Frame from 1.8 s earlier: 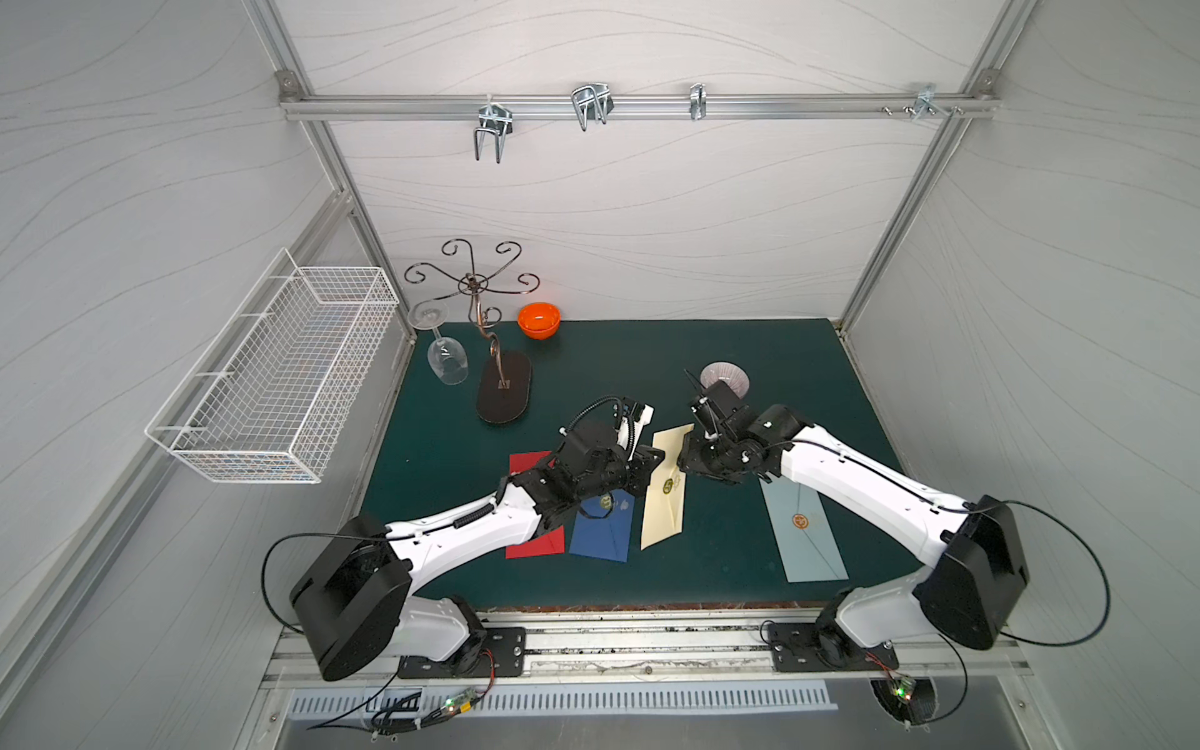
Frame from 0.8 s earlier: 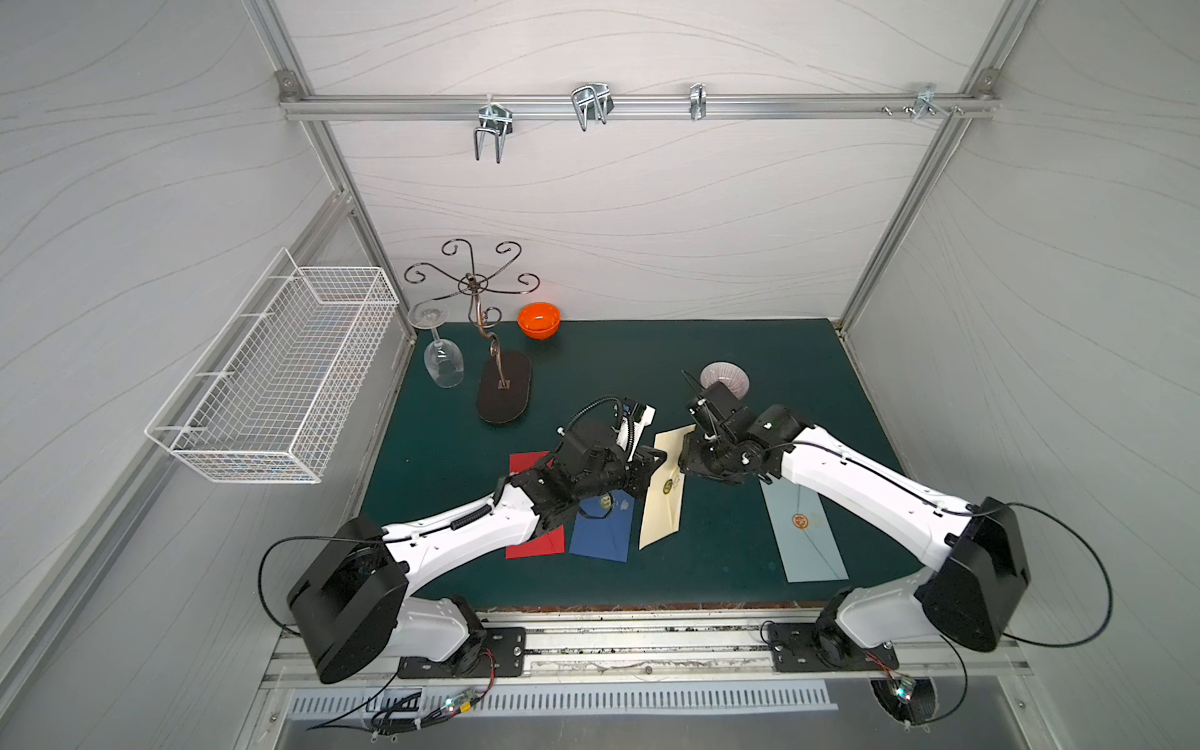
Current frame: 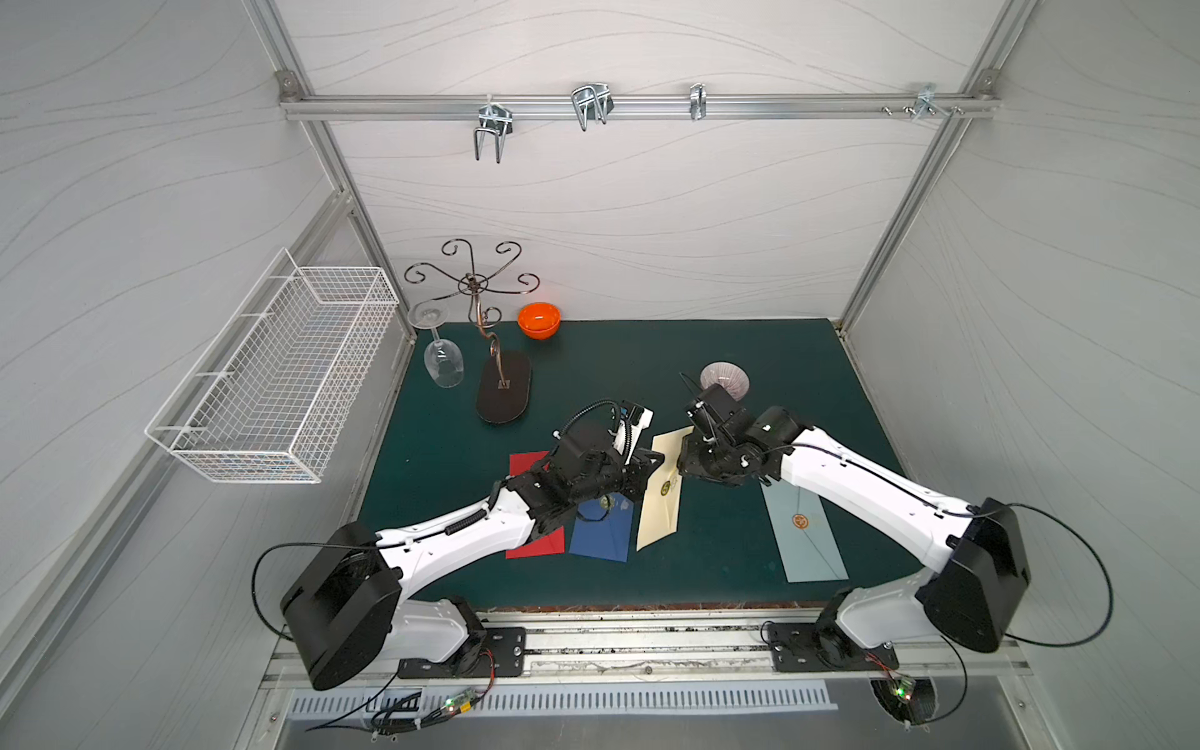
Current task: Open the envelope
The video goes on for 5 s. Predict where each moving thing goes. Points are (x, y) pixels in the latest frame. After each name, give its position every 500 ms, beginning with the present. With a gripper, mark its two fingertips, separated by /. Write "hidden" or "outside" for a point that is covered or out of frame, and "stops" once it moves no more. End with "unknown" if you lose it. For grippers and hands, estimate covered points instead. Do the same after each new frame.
cream envelope: (662, 487) (662, 486) (663, 486) (670, 484) (676, 482) (663, 444) (671, 431) (679, 427) stops
robot's left gripper: (664, 457)/(664, 457) (662, 456)/(662, 456) (662, 454)/(662, 454) (662, 455)/(662, 455) (662, 455)/(662, 455) (626, 415)/(626, 415) (635, 404)/(636, 404) (641, 399)/(641, 399) (639, 398)/(639, 398) (638, 403)/(638, 402) (616, 416)/(623, 409)
robot's right gripper: (680, 462)/(707, 468) (681, 462)/(707, 468) (688, 463)/(714, 469) (693, 464)/(720, 470) (705, 468)/(730, 475) (708, 461)/(736, 461) (707, 455)/(727, 454) (710, 445)/(716, 448) stops

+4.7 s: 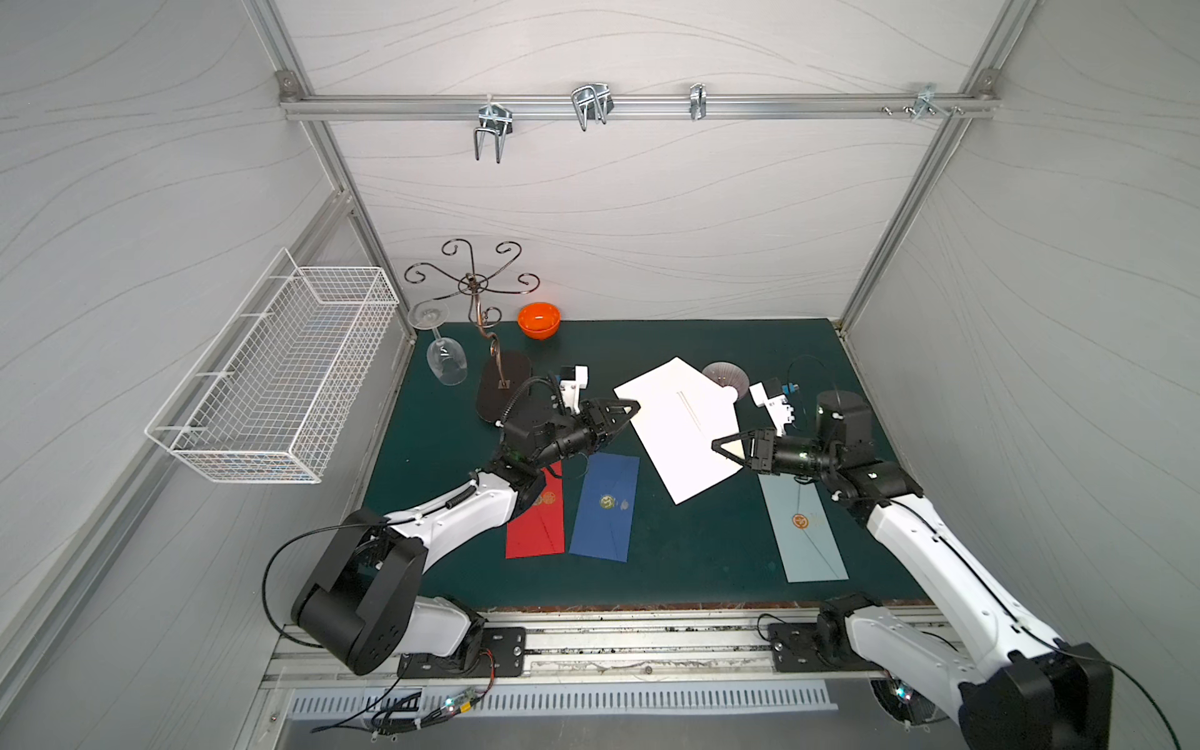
cream envelope: (681, 427) (692, 427) (660, 394) (641, 386) (634, 394) stops
robot's left gripper: (635, 410)/(638, 405) (600, 419)/(610, 413) (567, 421)/(585, 418) (560, 432)/(580, 428) (559, 433)/(582, 428) (552, 439)/(585, 427) (562, 444)/(594, 432) (584, 447)/(614, 437) (592, 447)/(622, 438) (596, 448)/(625, 438) (603, 448)/(632, 439)
robot's right gripper: (713, 445)/(713, 445) (710, 439)/(710, 439) (676, 401)/(676, 401) (657, 396)/(663, 399) (669, 418)/(689, 425) (761, 433)/(789, 453) (775, 473)/(805, 502) (786, 492)/(816, 525) (772, 504)/(801, 537) (760, 488)/(791, 517) (805, 487)/(831, 521)

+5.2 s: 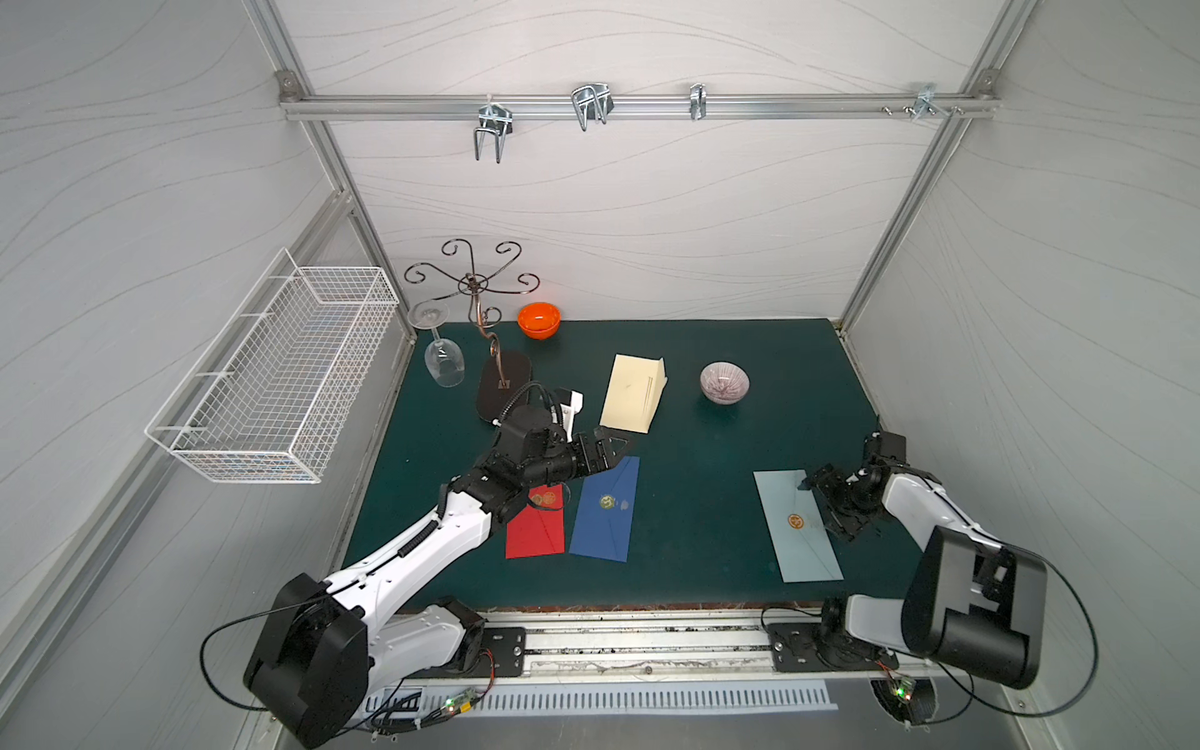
light blue envelope: (797, 525) (762, 529) (745, 534) (738, 533) (728, 531) (728, 531) (736, 531) (750, 529) (747, 526) (737, 519) (722, 508)
robot's left gripper: (604, 450)/(633, 441) (612, 453)/(640, 445) (621, 457)/(649, 451) (631, 469)/(659, 464) (634, 482)/(663, 477) (635, 480)/(664, 474) (649, 489)/(679, 485) (678, 503)/(706, 503) (688, 509)/(716, 509) (685, 507)/(712, 506) (675, 504)/(700, 502)
robot's right gripper: (800, 488)/(825, 523) (749, 488)/(777, 517) (762, 500)/(793, 530) (734, 523)/(766, 551) (723, 504)/(750, 523) (701, 511)/(727, 526) (704, 507)/(731, 523) (742, 505)/(766, 528) (755, 515)/(781, 542) (738, 508)/(762, 532) (733, 502)/(756, 524)

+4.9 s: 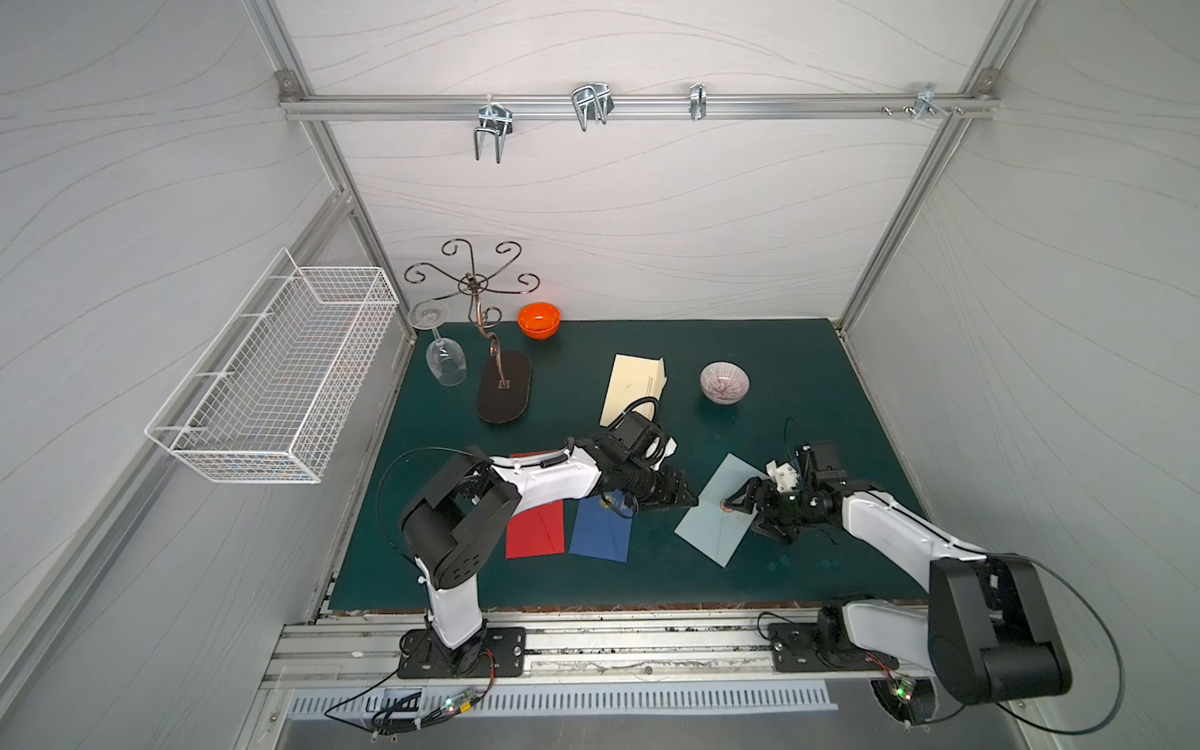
robot's left gripper: (672, 506)/(699, 503) (693, 504)/(713, 502) (694, 514)/(714, 513) (695, 520)/(714, 518) (681, 515)/(702, 514) (674, 506)/(695, 505) (678, 507)/(698, 506) (680, 510)/(699, 509) (674, 510)/(694, 510) (670, 496)/(691, 496) (682, 500)/(703, 500)

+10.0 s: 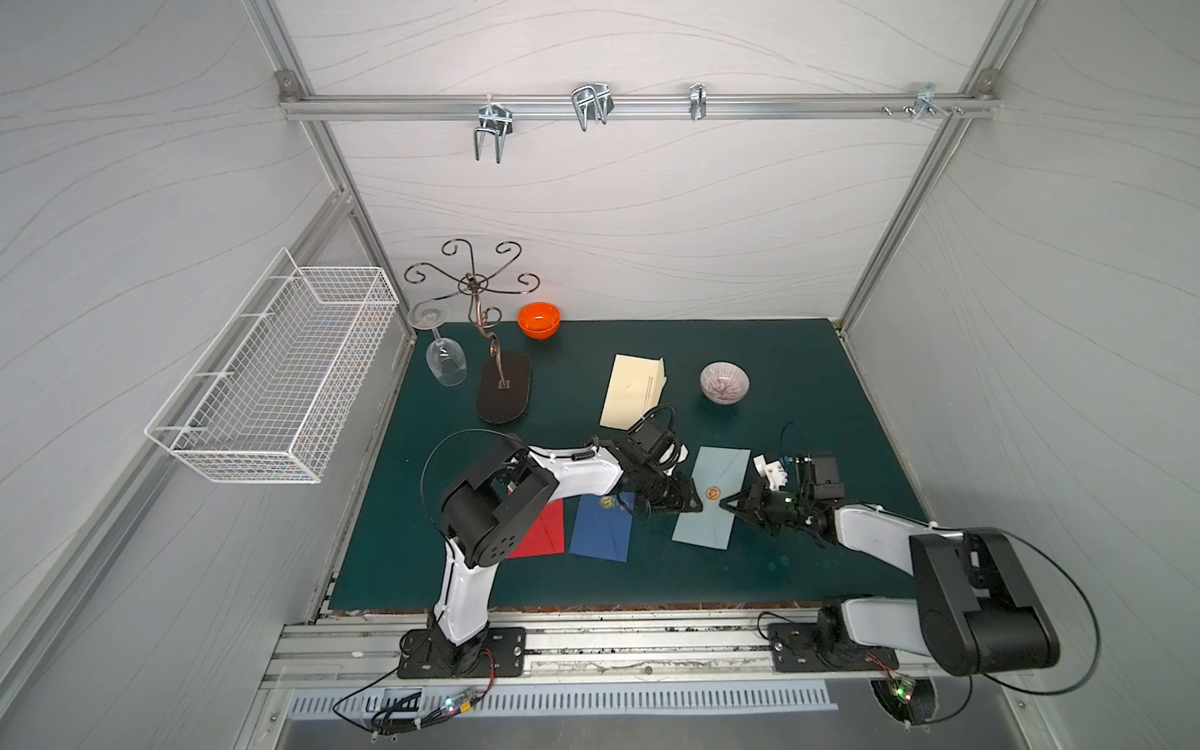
light blue envelope: (711, 497) (720, 493) (713, 483) (707, 473) (700, 464) (697, 457) (694, 454) (684, 457) (667, 468) stops
robot's left gripper: (683, 509)/(703, 509) (683, 497)/(704, 497) (673, 476)/(694, 476) (653, 458)/(670, 450) (673, 433)/(684, 424) (681, 424)/(686, 419) (683, 420)/(685, 418) (679, 425)/(679, 425) (662, 436)/(662, 436) (656, 454)/(656, 454) (675, 459)/(675, 459)
robot's right gripper: (721, 503)/(721, 504) (729, 499)/(729, 500) (740, 485)/(740, 485) (732, 477)/(732, 477) (713, 475)/(713, 475) (708, 468)/(708, 468) (706, 467)/(707, 467) (708, 470)/(712, 471) (727, 461)/(750, 472) (734, 470)/(760, 496) (702, 474)/(737, 484)

